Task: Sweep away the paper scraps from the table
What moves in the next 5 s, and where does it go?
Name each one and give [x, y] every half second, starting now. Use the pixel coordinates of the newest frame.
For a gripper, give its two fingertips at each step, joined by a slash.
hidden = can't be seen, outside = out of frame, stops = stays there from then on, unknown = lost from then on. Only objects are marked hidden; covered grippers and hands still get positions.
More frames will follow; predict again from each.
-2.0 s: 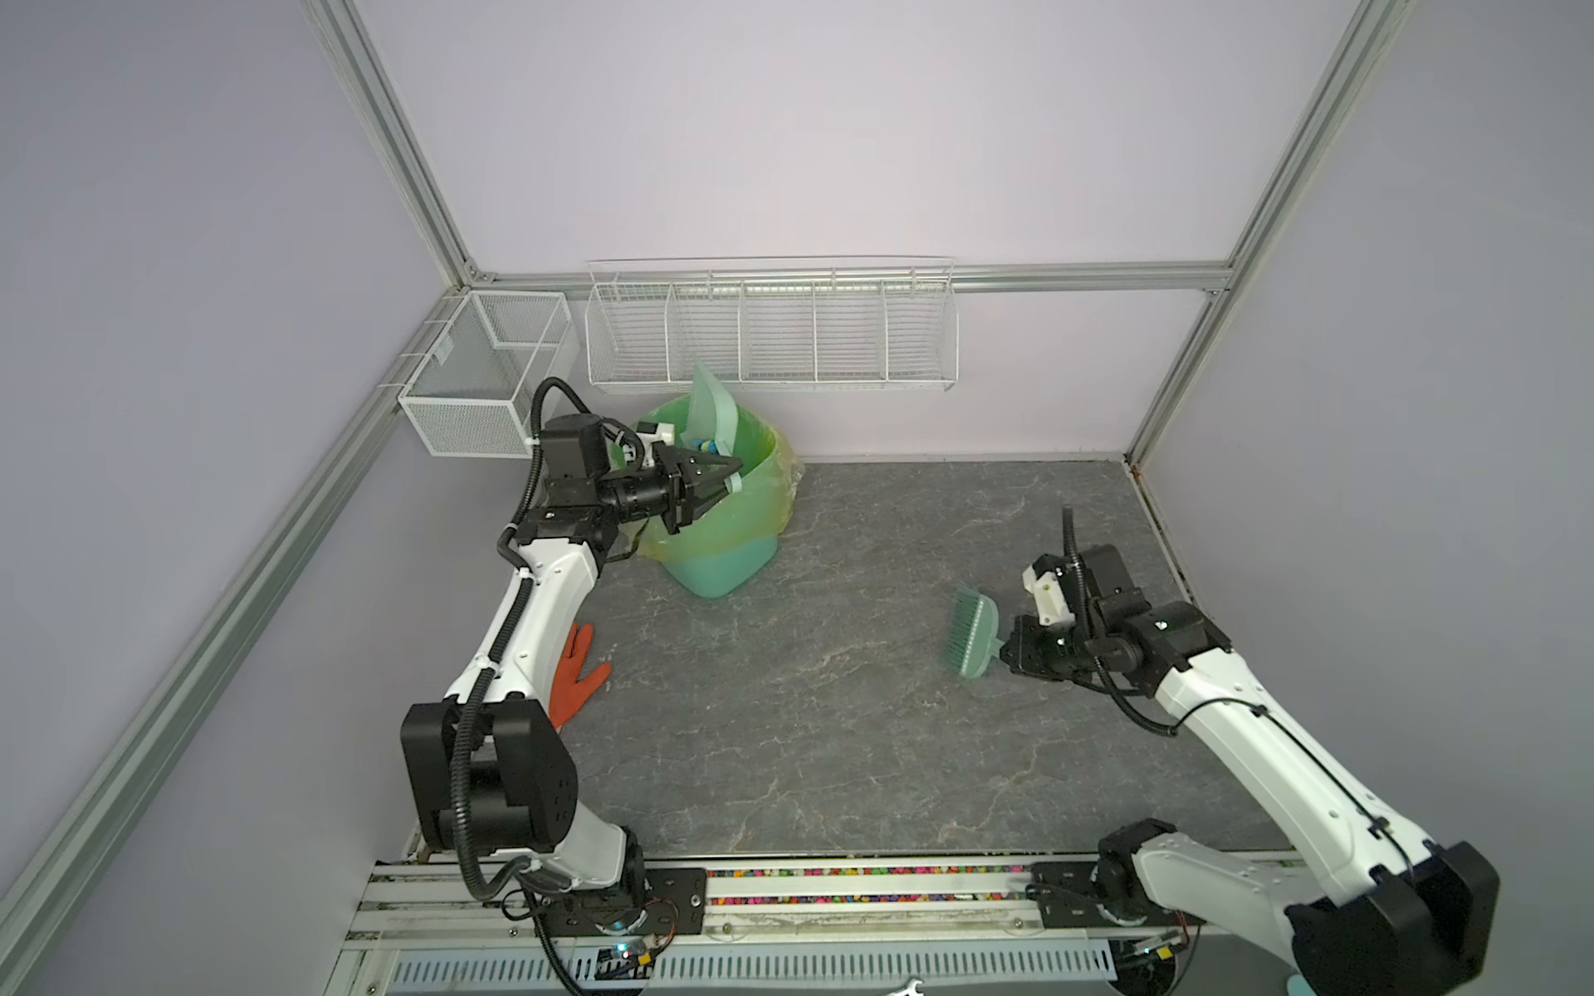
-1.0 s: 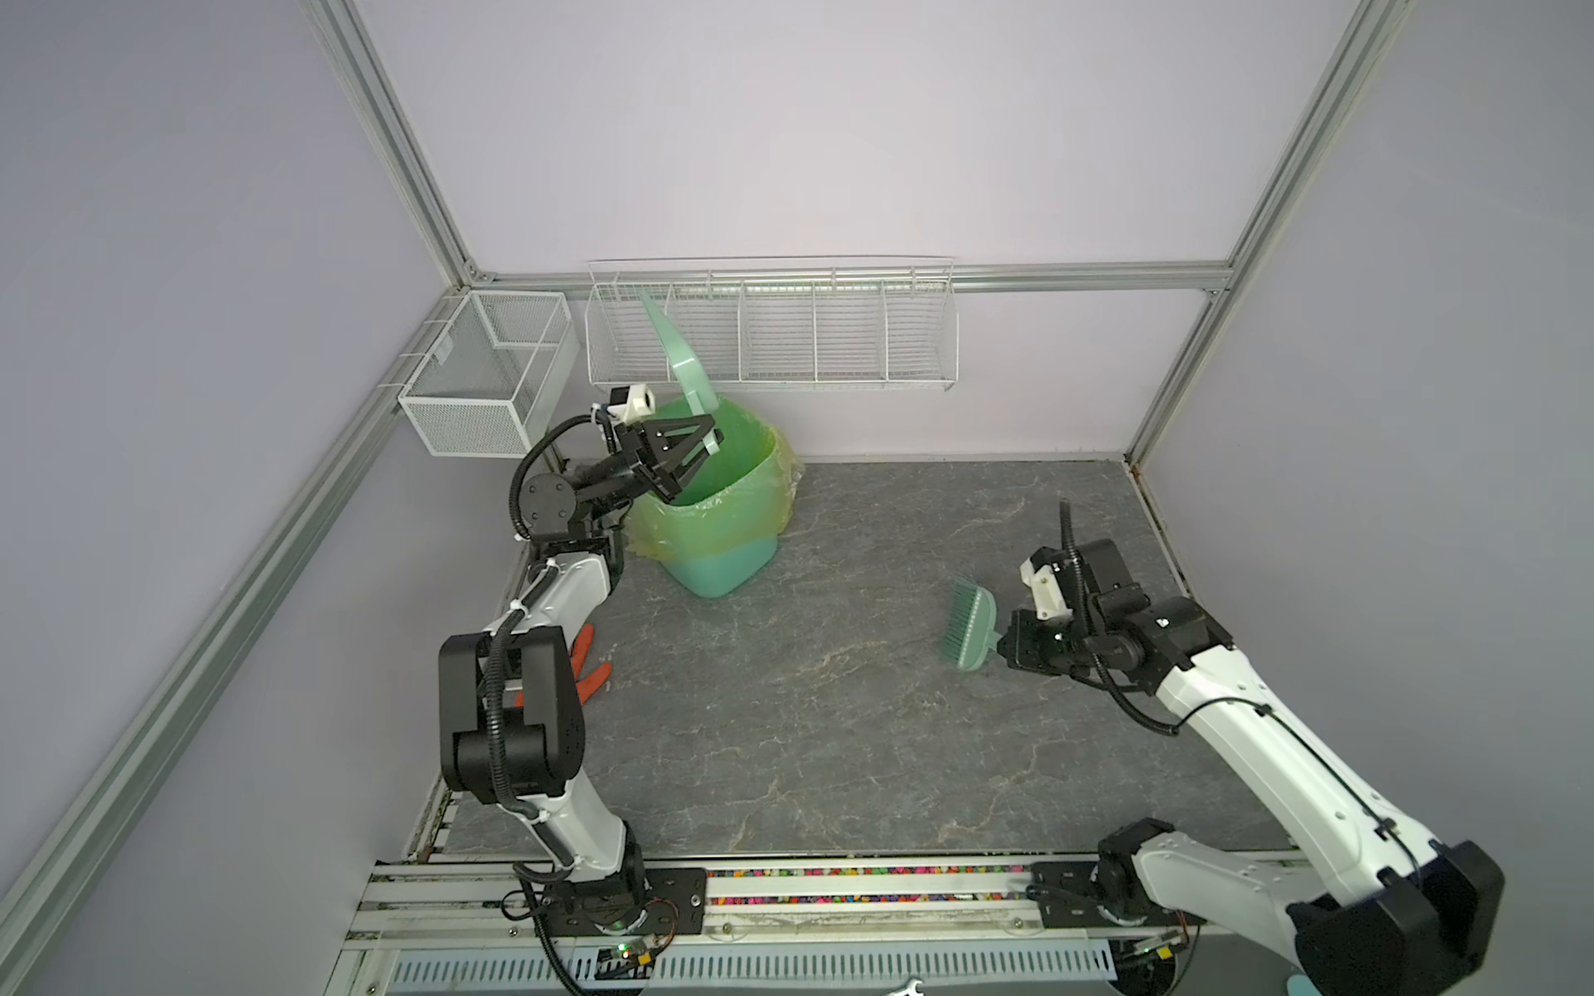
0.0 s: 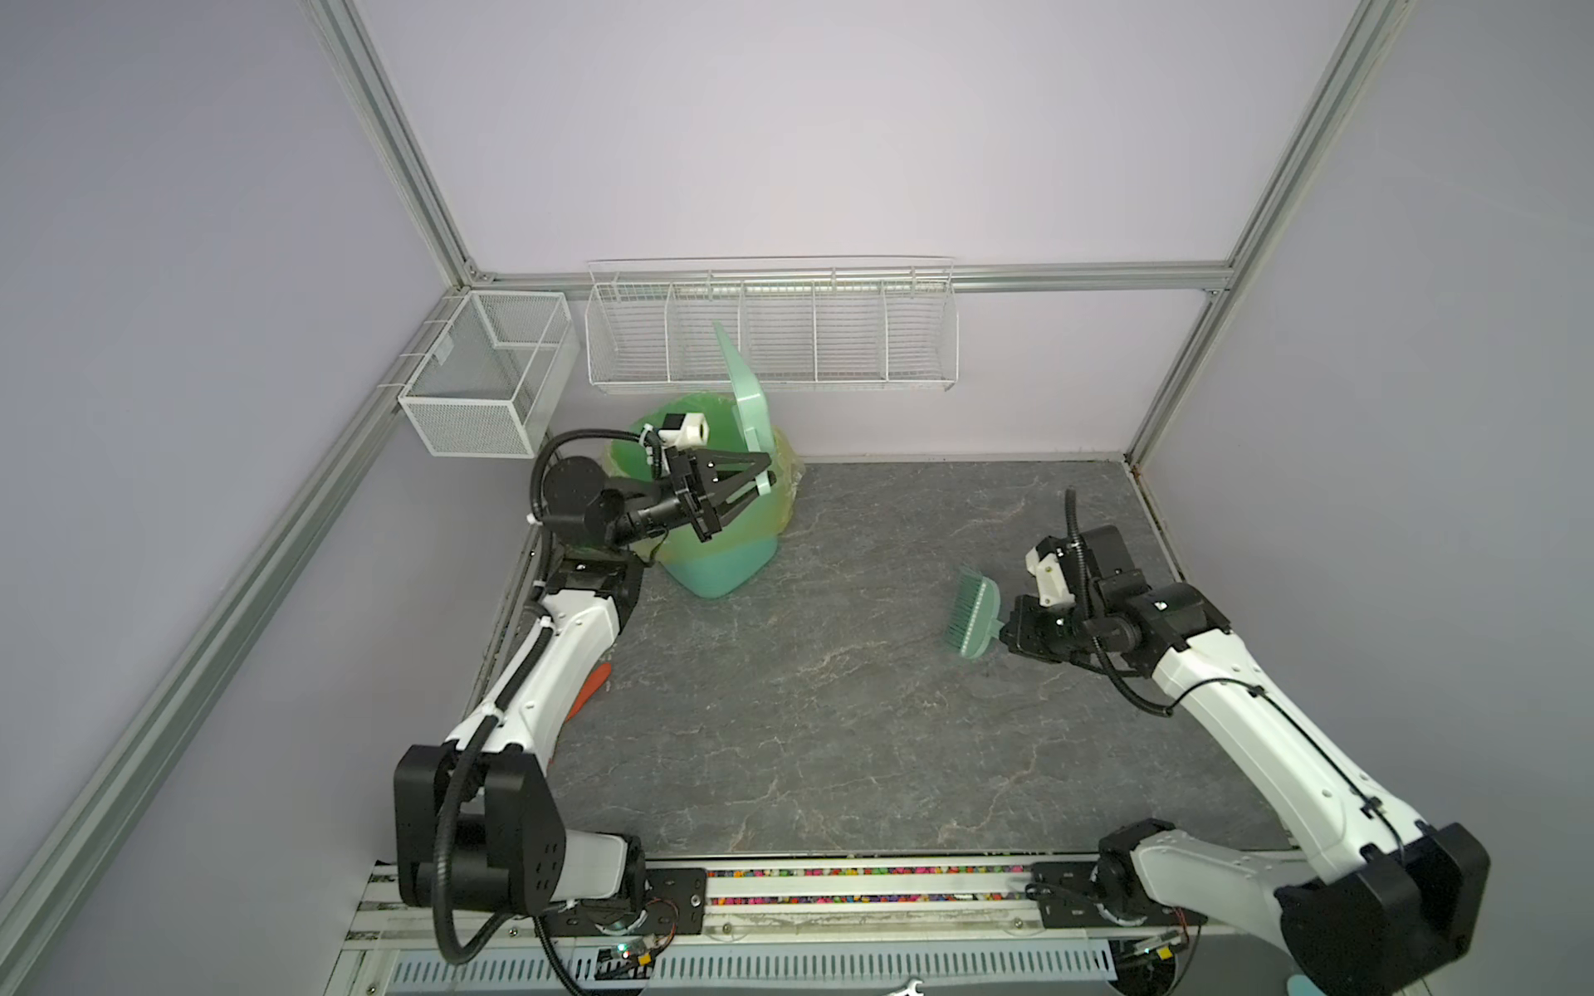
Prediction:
green dustpan: [747, 403] [824, 459] [882, 500] [921, 543] [929, 545] [935, 554] [933, 567] [928, 570] stops
green hand brush: [979, 618] [1021, 596] [1066, 575] [1073, 558] [1066, 535] [1043, 521] [1011, 518] [980, 538] [956, 555] [941, 558] [935, 562]
left gripper: [770, 461]/[760, 486] [842, 524]/[825, 542] [884, 570]/[862, 583] [899, 605]/[879, 605] [902, 598]/[882, 598] [906, 600]/[886, 596] [903, 612]/[883, 605] stops
right gripper: [999, 637]/[1004, 625] [1041, 619]/[1048, 606] [1083, 605]/[1093, 593] [1091, 595]/[1103, 583] [1088, 580]/[1101, 568] [1068, 566]/[1080, 553] [1036, 557]/[1046, 546] [1001, 571]/[1011, 561] [974, 581]/[982, 571] [957, 577]/[966, 567] [952, 579]/[962, 569]

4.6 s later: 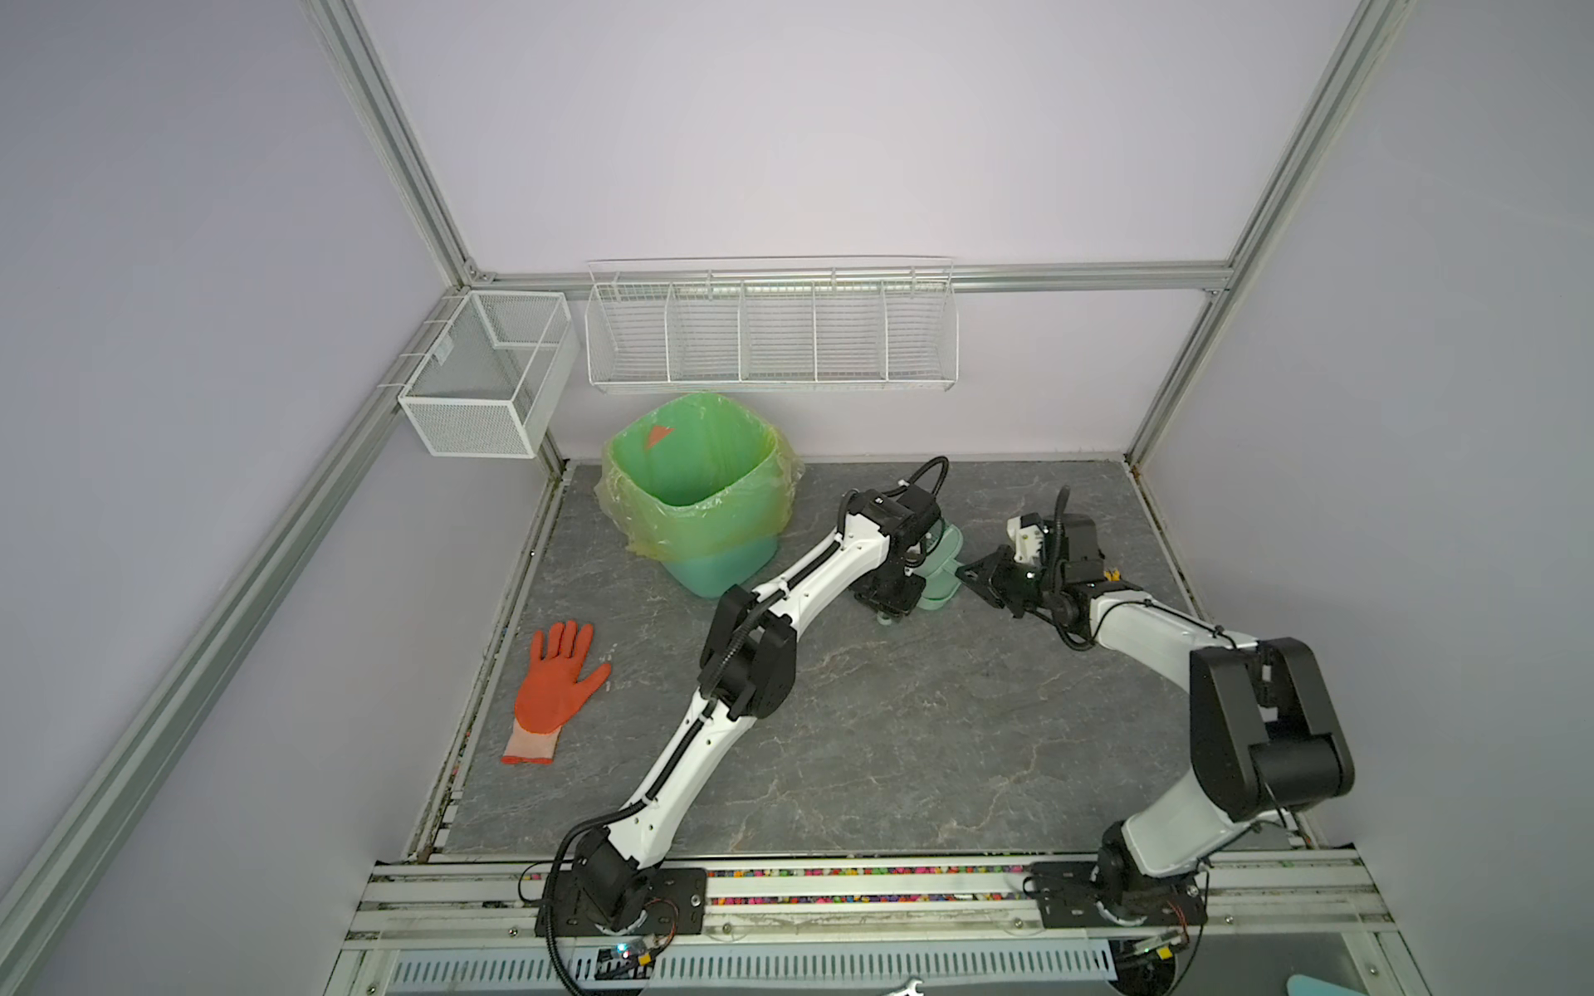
left gripper: [899, 615]/[879, 608] [907, 618]/[872, 605] [915, 609]/[872, 597] [901, 616]/[860, 599] [857, 614]/[827, 606] [753, 626]/[722, 622] [636, 652]/[598, 651] [597, 639]/[547, 647] [633, 591]/[562, 613] [653, 582]/[581, 601] [668, 580]/[598, 583]
right gripper: [954, 575]/[964, 565] [951, 580]/[961, 570] [958, 599]/[968, 576] [991, 615]/[975, 582] [1019, 614]/[994, 591] [1036, 613]/[1015, 593] [1051, 615]/[1037, 593] [1062, 621]/[1053, 599] [1073, 621]/[1070, 600] [1083, 613]/[1093, 584] [1103, 615]/[1116, 590]

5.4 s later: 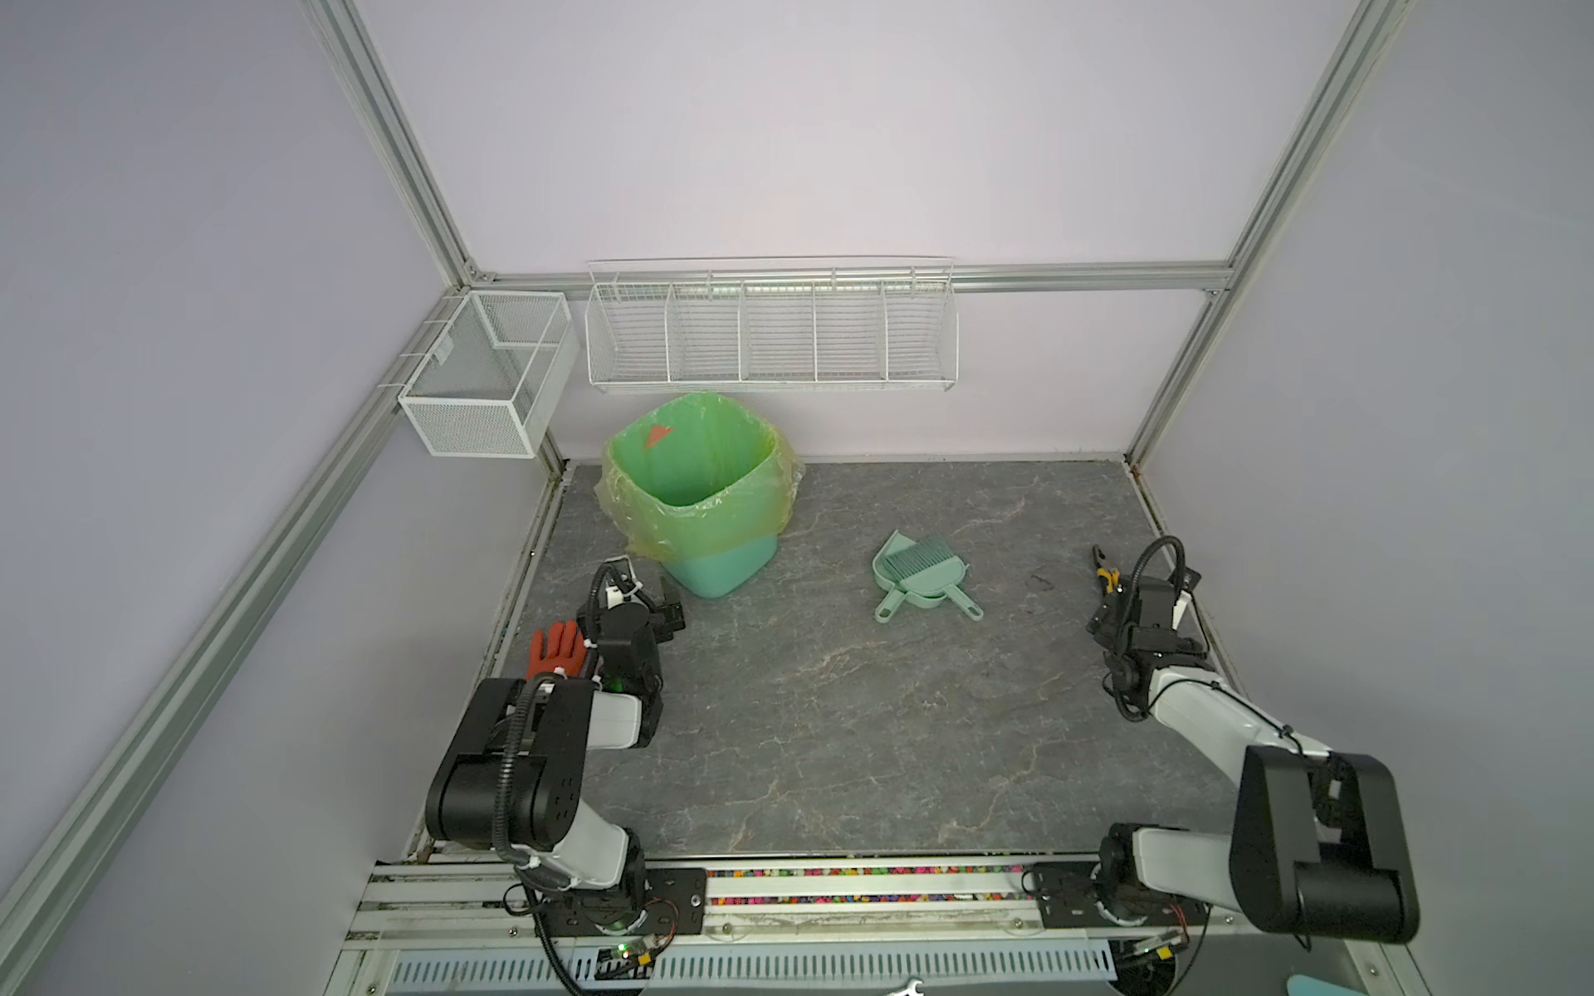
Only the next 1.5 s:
right gripper: [1091, 630]/[1106, 605] [1072, 626]/[1087, 596] [1046, 632]/[1053, 596] [1036, 633]/[1037, 594]

